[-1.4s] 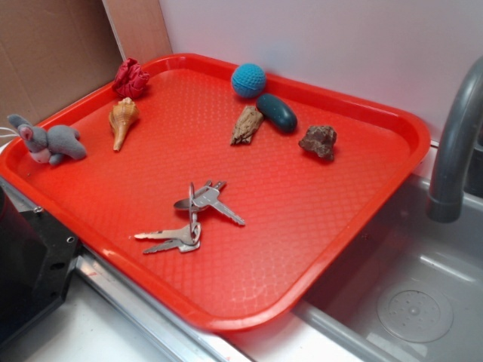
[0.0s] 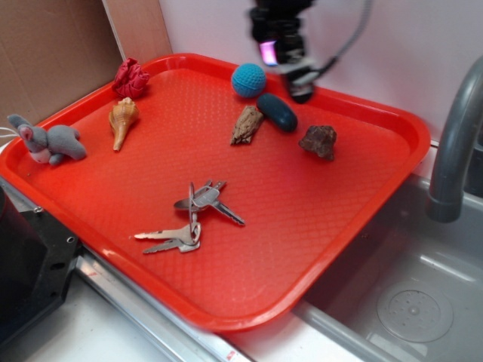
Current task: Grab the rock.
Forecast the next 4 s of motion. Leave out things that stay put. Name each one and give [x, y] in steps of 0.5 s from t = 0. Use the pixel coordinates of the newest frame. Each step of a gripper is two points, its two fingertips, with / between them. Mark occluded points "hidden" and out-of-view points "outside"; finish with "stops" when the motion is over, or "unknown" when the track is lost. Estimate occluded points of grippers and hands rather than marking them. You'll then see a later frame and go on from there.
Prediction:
brown rock: [318, 142] [319, 141] [321, 141] [322, 140] [324, 139] [327, 138] [333, 139] [333, 141] [275, 101]
robot's right gripper: [265, 67]/[287, 92] [307, 91]/[320, 123] [273, 109]/[282, 142] [291, 124]/[295, 159] [308, 108]/[320, 141] [304, 129]/[311, 164] [320, 130]/[329, 165] [330, 130]/[338, 157] [269, 87]/[284, 110]

